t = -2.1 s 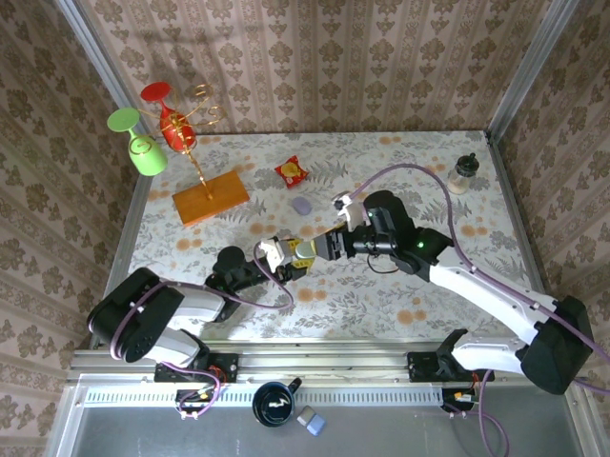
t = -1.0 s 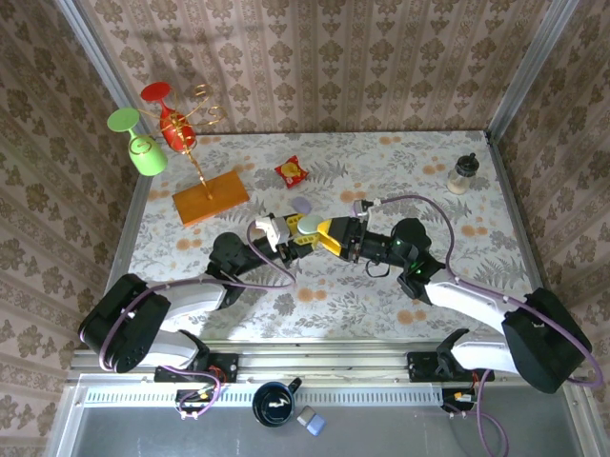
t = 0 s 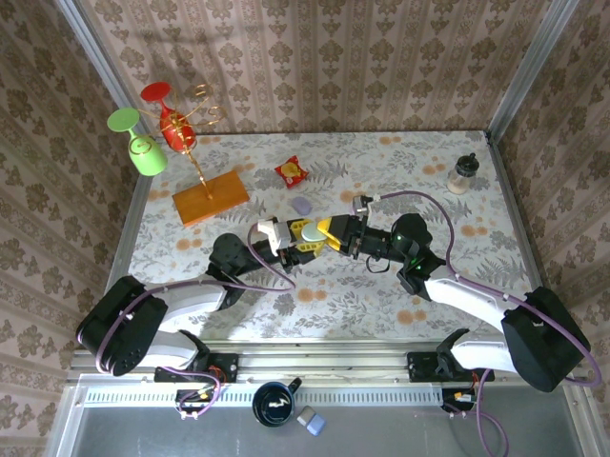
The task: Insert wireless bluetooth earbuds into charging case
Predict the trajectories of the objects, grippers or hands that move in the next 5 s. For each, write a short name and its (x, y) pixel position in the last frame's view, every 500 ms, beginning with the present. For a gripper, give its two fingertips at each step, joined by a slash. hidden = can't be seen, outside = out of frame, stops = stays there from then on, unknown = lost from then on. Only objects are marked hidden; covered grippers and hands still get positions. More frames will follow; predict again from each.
mint green earbud case: (314, 232) (331, 232) (355, 233) (375, 234) stops
robot's left gripper: (319, 229)/(324, 241) (309, 215)/(323, 249) (299, 226)/(316, 260) (286, 236)/(306, 266) (259, 229)/(287, 249) (233, 233)/(265, 245) (216, 238)/(243, 253) (213, 250)/(233, 265) (219, 264)/(230, 273) (223, 262)/(229, 267) (280, 231)/(284, 237)
robot's right gripper: (318, 226)/(318, 231) (328, 221)/(328, 224) (361, 233)/(364, 237) (378, 219)/(383, 223) (376, 223)/(385, 230) (380, 212)/(397, 219) (381, 221)/(400, 227) (383, 222)/(402, 228) (383, 223)/(402, 230) (385, 221)/(403, 228) (372, 227)/(386, 237)

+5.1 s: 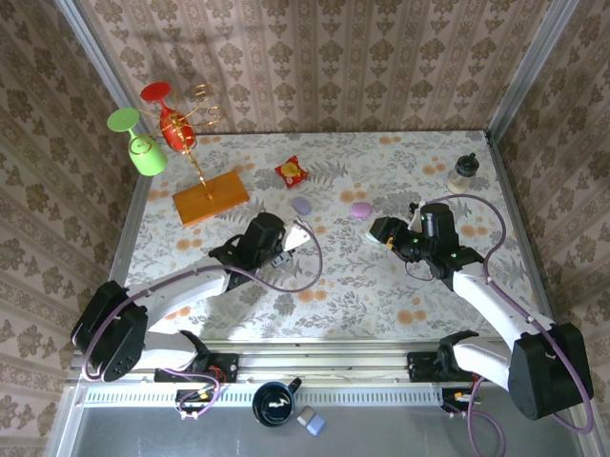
pink earbud case: hidden (329, 245) (340, 234) (345, 226) (348, 222) (352, 220) (360, 216) (346, 222) (332, 227) (325, 234) (324, 230)
robot's left gripper: (289, 230)/(294, 237) (328, 242)/(330, 249) (342, 233)/(343, 238) (346, 225)/(348, 230) (348, 222)/(350, 227) (339, 217)/(348, 235) (301, 205)/(324, 236) (313, 224)/(326, 255) (327, 224)/(334, 249) (331, 232)/(333, 242) (329, 226)/(332, 238)
robot's right gripper: (370, 227)/(384, 238) (361, 227)/(369, 241) (352, 224)/(357, 237) (352, 220)/(356, 230) (352, 221)/(353, 226) (360, 218)/(362, 222) (368, 217)/(369, 220) (358, 219)/(359, 222) (342, 227)/(343, 229) (335, 233)/(336, 235) (331, 232)/(333, 236)

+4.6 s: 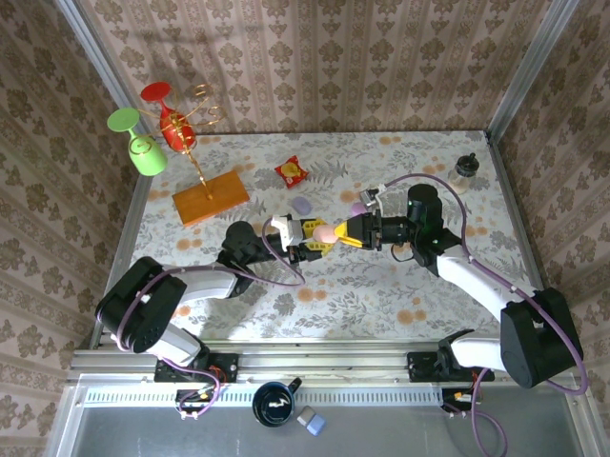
pink earbud case: (325, 234) (324, 229) (322, 222) (320, 214) (313, 217) (313, 220) (313, 222) (314, 223) (308, 230) (303, 233) (300, 234)
robot's left gripper: (330, 231)/(333, 242) (329, 226)/(332, 238) (327, 227)/(330, 238) (312, 217)/(321, 243) (315, 214)/(321, 236) (317, 217)/(321, 234) (318, 219)/(321, 234) (319, 223)/(321, 233) (310, 233)/(314, 242) (305, 233)/(309, 243) (302, 233)/(306, 242)
robot's right gripper: (335, 232)/(336, 235) (331, 232)/(332, 235) (329, 228)/(331, 231) (328, 213)/(328, 217) (321, 217)/(320, 222) (321, 221)/(319, 225) (320, 222)/(319, 227) (321, 221)/(320, 229) (324, 215)/(332, 214) (308, 244)/(321, 223) (304, 241)/(318, 221)

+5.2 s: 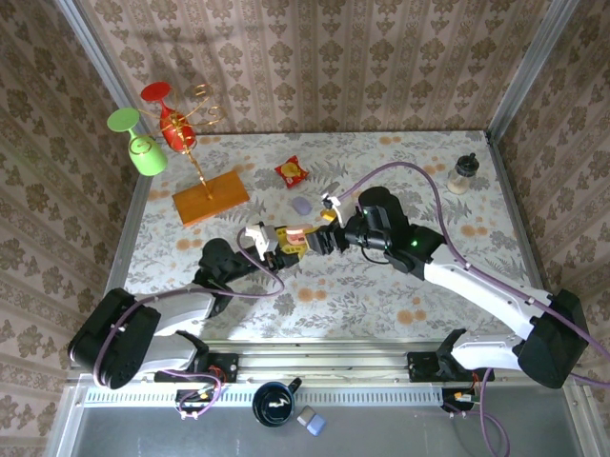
pink earbud case: (297, 234) (297, 233) (265, 218) (220, 209) (198, 207) (197, 207) (199, 207) (201, 208) (203, 208) (238, 212) (262, 220)
robot's left gripper: (302, 234)/(306, 244) (300, 235)/(305, 245) (268, 220)/(275, 227) (226, 214)/(235, 216) (200, 212)/(210, 212) (201, 213)/(211, 213) (203, 213)/(212, 213) (204, 214)/(214, 214) (207, 214)/(216, 215) (234, 215)/(243, 219) (278, 232)/(283, 241)
robot's right gripper: (305, 230)/(321, 213) (314, 214)/(333, 201) (324, 216)/(344, 214) (295, 236)/(315, 227) (285, 249)/(302, 235) (282, 247)/(296, 234) (286, 248)/(297, 237) (291, 244)/(297, 238) (292, 242)/(296, 239) (309, 236)/(314, 233) (321, 234)/(325, 231)

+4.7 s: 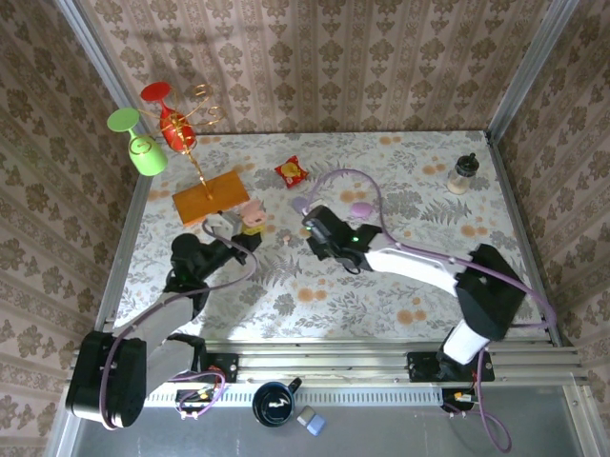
pink earbud case: (252, 213) (268, 224) (285, 235) (288, 237) (286, 233) (257, 218) (230, 206) (222, 205) (221, 205) (221, 206) (216, 204)
pink earbud: hidden hidden (295, 240) (292, 239) (290, 237) (263, 222) (237, 209) (229, 208) (229, 208) (229, 208) (223, 207)
robot's left gripper: (256, 218)/(263, 225) (286, 239)/(290, 248) (291, 241)/(294, 251) (292, 241)/(295, 250) (291, 237)/(294, 247) (258, 219)/(265, 226) (231, 208)/(240, 213) (225, 208)/(234, 212) (226, 208)/(235, 212) (227, 209)/(235, 213) (220, 209)/(229, 212)
robot's right gripper: (317, 236)/(323, 233) (311, 232)/(315, 229) (297, 239)/(299, 236) (293, 239)/(296, 235) (291, 239)/(296, 231) (305, 220)/(316, 213) (286, 217)/(300, 216) (277, 230)/(292, 225) (281, 238)/(295, 230) (292, 243)/(306, 234) (293, 240)/(306, 231)

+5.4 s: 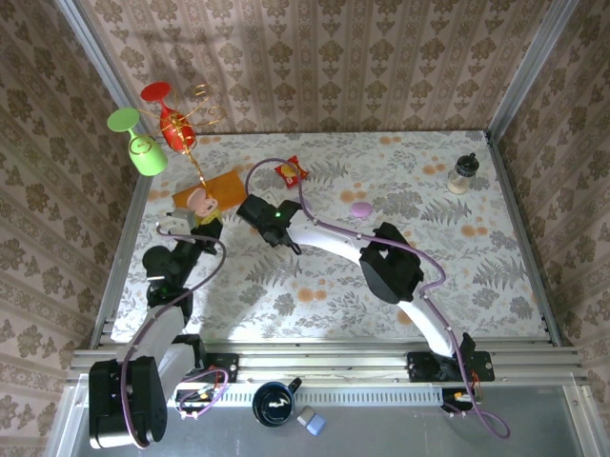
pink earbud case: (202, 203) (202, 203) (202, 203) (202, 203) (201, 203) (201, 203) (200, 203) (199, 203) (199, 203) (205, 204) (231, 209)
pink earbud: (210, 205) (210, 205) (210, 205) (210, 205) (209, 205) (208, 205) (208, 205) (207, 205) (207, 205) (212, 206) (238, 212)
robot's left gripper: (207, 208)/(216, 210) (207, 208)/(216, 210) (207, 208)/(216, 210) (207, 208)/(216, 210) (207, 208)/(216, 210) (205, 208)/(214, 210) (205, 208)/(214, 210) (205, 208)/(214, 210) (205, 208)/(214, 210) (205, 208)/(214, 210) (226, 209)/(235, 213)
robot's right gripper: (277, 230)/(290, 221) (284, 239)/(297, 228) (282, 240)/(296, 230) (283, 243)/(297, 235) (282, 250)/(296, 240) (277, 243)/(289, 230) (284, 245)/(290, 236) (285, 243)/(290, 236) (284, 243)/(289, 237) (286, 243)/(289, 239) (303, 230)/(308, 227)

